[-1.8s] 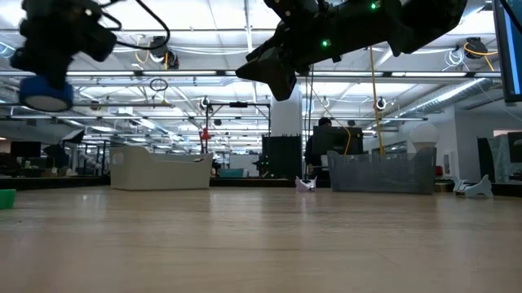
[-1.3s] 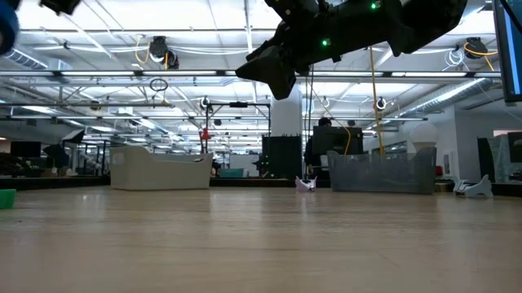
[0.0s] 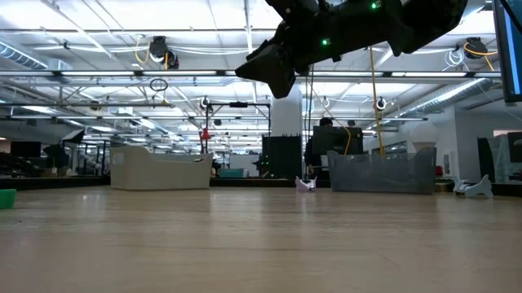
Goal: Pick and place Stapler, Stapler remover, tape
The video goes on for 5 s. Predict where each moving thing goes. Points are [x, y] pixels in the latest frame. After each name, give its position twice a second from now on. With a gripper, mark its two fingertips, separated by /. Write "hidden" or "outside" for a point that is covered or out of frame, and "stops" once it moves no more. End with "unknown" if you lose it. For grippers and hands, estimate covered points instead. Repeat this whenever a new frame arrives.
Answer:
robot's left gripper: outside outside outside outside outside [14, 111]/[6, 97] outside [5, 57]/[5, 33] outside outside outside
robot's right gripper: [235, 71]/[246, 60] [236, 72]/[246, 61] [236, 72]/[246, 61] [235, 71]/[246, 60] [245, 76]/[256, 63] [257, 89]/[267, 74] stops

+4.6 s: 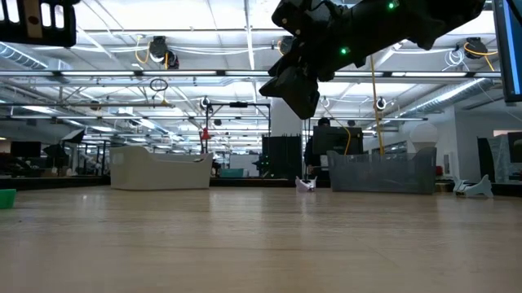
robot's left gripper: outside [72, 8]/outside [15, 60]/outside outside outside outside outside outside outside outside outside

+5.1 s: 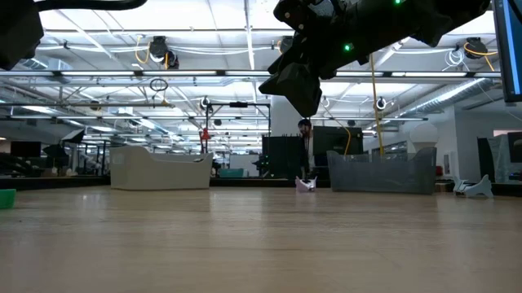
pale green stapler: hidden hidden hidden [212, 17] [244, 20] [259, 35] [271, 54] [273, 84] [277, 93] [282, 91] [292, 81]
robot's left gripper: outside outside [89, 43]/[97, 27] [219, 2]/outside outside [263, 19]/[270, 10] [267, 53]/[272, 45] [271, 88]/[275, 80] [276, 95]/[280, 87] [280, 94]/[284, 86] [290, 82]/[293, 73]
robot's right gripper: [259, 89]/[268, 72] [259, 89]/[268, 73] [261, 84]/[268, 64] [268, 71]/[273, 49] [282, 36]/[297, 22] [294, 44]/[309, 30] [292, 56]/[306, 42] [292, 59]/[306, 44] [293, 61]/[307, 46] [290, 63]/[308, 44] [287, 73]/[307, 48]

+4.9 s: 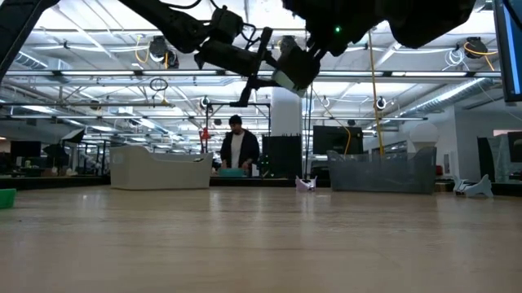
pale green stapler: [290, 82] [298, 77] [300, 75] [302, 74] [304, 73] [307, 73] [308, 76] [305, 77] [310, 94] [296, 160] [292, 176]
pink staple remover: [306, 185] [306, 185] [306, 185] [306, 185] [306, 185] [306, 185] [306, 185] [306, 185] [306, 185] [289, 184] [285, 184]
robot's left gripper: [288, 83]/[292, 74] [295, 76]/[298, 67] [297, 77]/[301, 67] [301, 73]/[305, 63] [304, 70]/[307, 60] [307, 68]/[310, 58] [306, 72]/[309, 61] [304, 75]/[310, 57] [304, 72]/[309, 53] [302, 64]/[306, 45] [285, 63]/[284, 42]
robot's right gripper: [285, 70]/[307, 47] [291, 82]/[310, 57] [294, 83]/[312, 64] [297, 78]/[307, 67] [301, 76]/[308, 70] [307, 74]/[307, 74] [310, 75]/[310, 75] [311, 76]/[311, 76] [312, 78]/[312, 78] stops

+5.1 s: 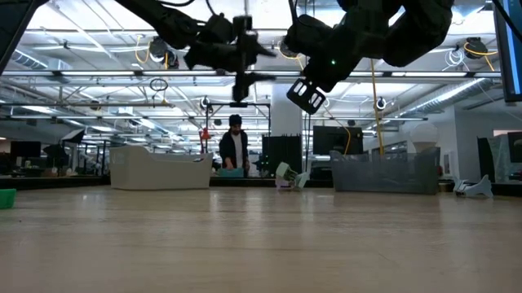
robot's left gripper: [276, 74]/[277, 54] [244, 118]/[252, 106] [232, 128]/[240, 122] [227, 130]/[234, 126] [237, 120]/[243, 108] [236, 80]/[240, 67] [235, 73]/[238, 59] stops
robot's right gripper: [313, 82]/[313, 82] [307, 84]/[307, 84] [278, 101]/[278, 101] [266, 102]/[270, 101] [269, 76]/[280, 84] [264, 115]/[277, 125] [271, 126]/[285, 136] [272, 154]/[288, 162] [278, 160]/[294, 166] [279, 168]/[295, 174] [278, 172]/[291, 178]

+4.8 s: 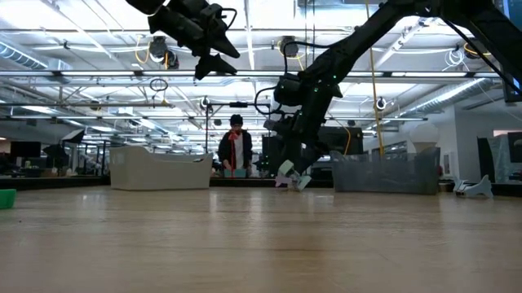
pale green stapler: [294, 175] [294, 175] [294, 175] [294, 176] [299, 176] [300, 177] [300, 177] [300, 177] [299, 177] [287, 151] [333, 105]
pink staple remover: [285, 181] [288, 182] [291, 182] [295, 182] [301, 182] [303, 182] [303, 182] [303, 181] [305, 181] stops
robot's right gripper: [278, 172]/[294, 178] [278, 172]/[286, 176] [281, 173]/[289, 176] [282, 173]/[288, 176] [280, 163]/[280, 163] [277, 147]/[285, 150] [283, 156]/[295, 160] [288, 168]/[298, 170] [292, 178]/[297, 179] [279, 155]/[282, 155] [316, 96]/[320, 98]

